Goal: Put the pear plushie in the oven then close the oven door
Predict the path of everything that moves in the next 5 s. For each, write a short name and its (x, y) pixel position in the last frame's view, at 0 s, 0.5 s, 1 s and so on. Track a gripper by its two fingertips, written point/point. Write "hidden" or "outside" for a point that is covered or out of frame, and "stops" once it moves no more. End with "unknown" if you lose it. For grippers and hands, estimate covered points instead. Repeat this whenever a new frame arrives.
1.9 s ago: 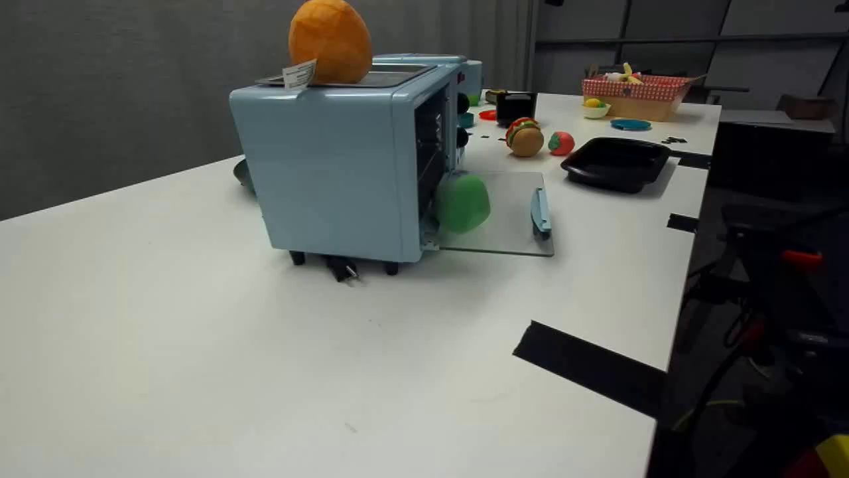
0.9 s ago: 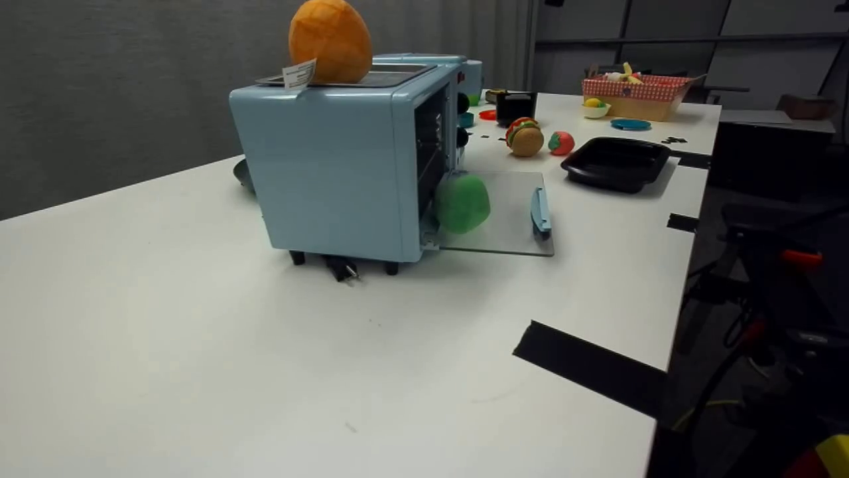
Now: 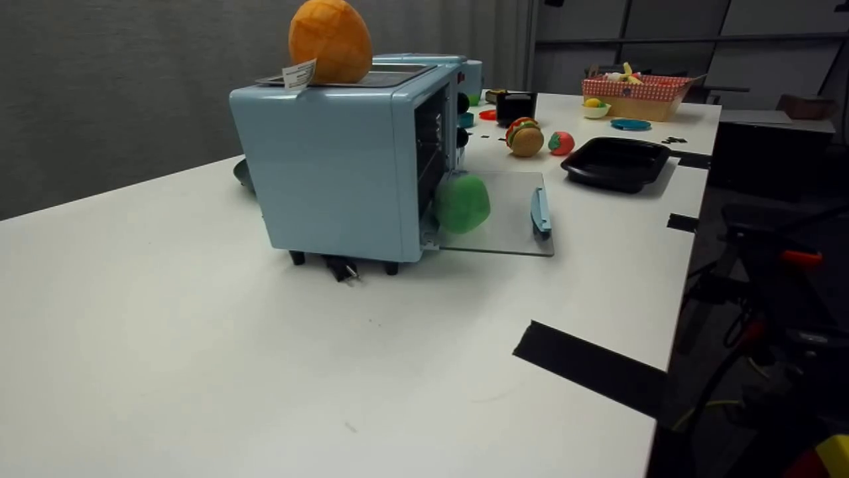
gripper: (553, 5)/outside (553, 5)/outside (548, 12)/outside (523, 87)/(504, 85) (522, 133)/(505, 139) (520, 163)/(503, 172) (516, 186)/(502, 198) (507, 202)/(498, 217) (490, 207)/(486, 225) (476, 210)/(474, 229) (467, 218)/(467, 225)

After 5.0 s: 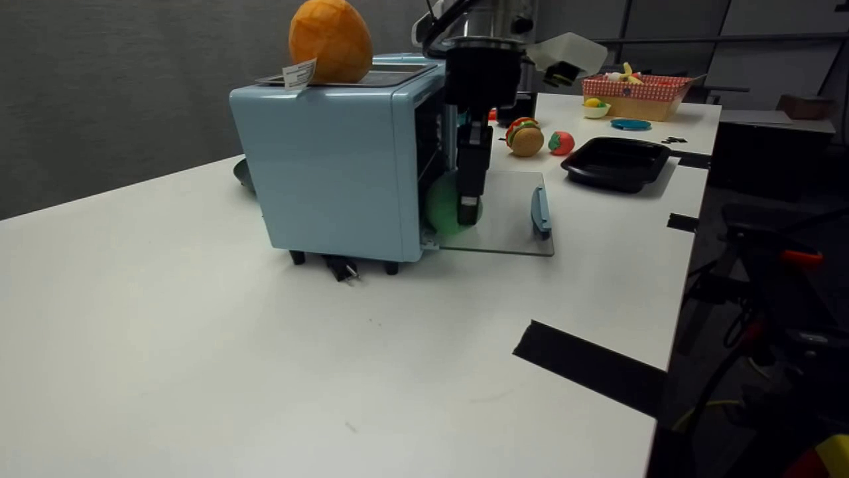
green pear plushie: (454, 203) (462, 196) (460, 171) (433, 147) (421, 149) (409, 155) stops
gripper: (467, 218)/(467, 225) (472, 211)/(472, 216) (473, 188)/(474, 193) (436, 162)/(435, 167) (425, 164)/(422, 170) (424, 171)/(416, 194) (439, 163)/(429, 189) (480, 165)/(476, 192) (514, 170)/(510, 196) (546, 175)/(540, 201) (570, 184)/(564, 211)

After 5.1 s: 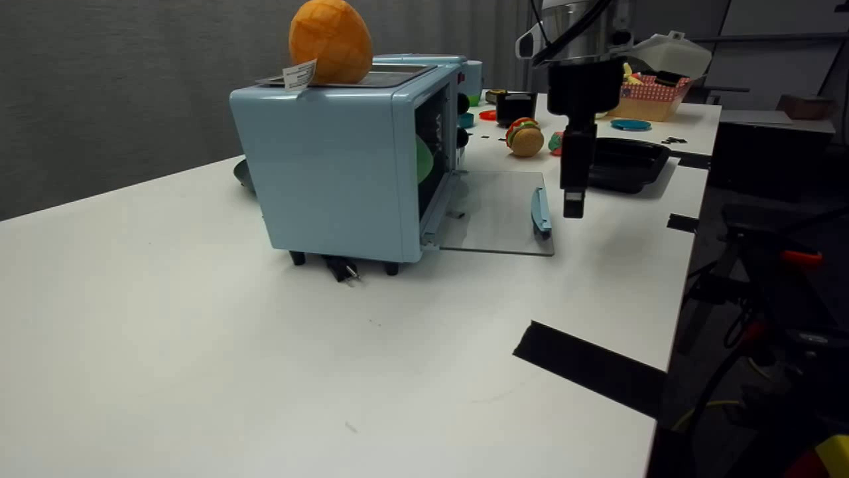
green pear plushie: (405, 159) (405, 159) (405, 159) (399, 159) (385, 161) (369, 164) (342, 166) stops
glass oven door: (496, 211) (496, 211) (496, 211) (492, 211) (479, 205) (458, 195) (414, 166) (399, 155) stops
light blue toaster oven: (352, 162) (352, 162) (352, 162) (347, 162) (339, 163) (330, 164) stops
orange plushie: (330, 42) (330, 42) (330, 42) (324, 42) (311, 43) (295, 44) (287, 44) stops
gripper: (577, 189)/(573, 217) (580, 198)/(577, 227) (565, 203)/(559, 232) (558, 203)/(556, 232) (544, 192)/(545, 222) (534, 169)/(537, 198) (487, 115)/(487, 140) (450, 89)/(448, 114) (440, 77)/(438, 101) (426, 43)/(419, 61) (416, 0)/(406, 10)

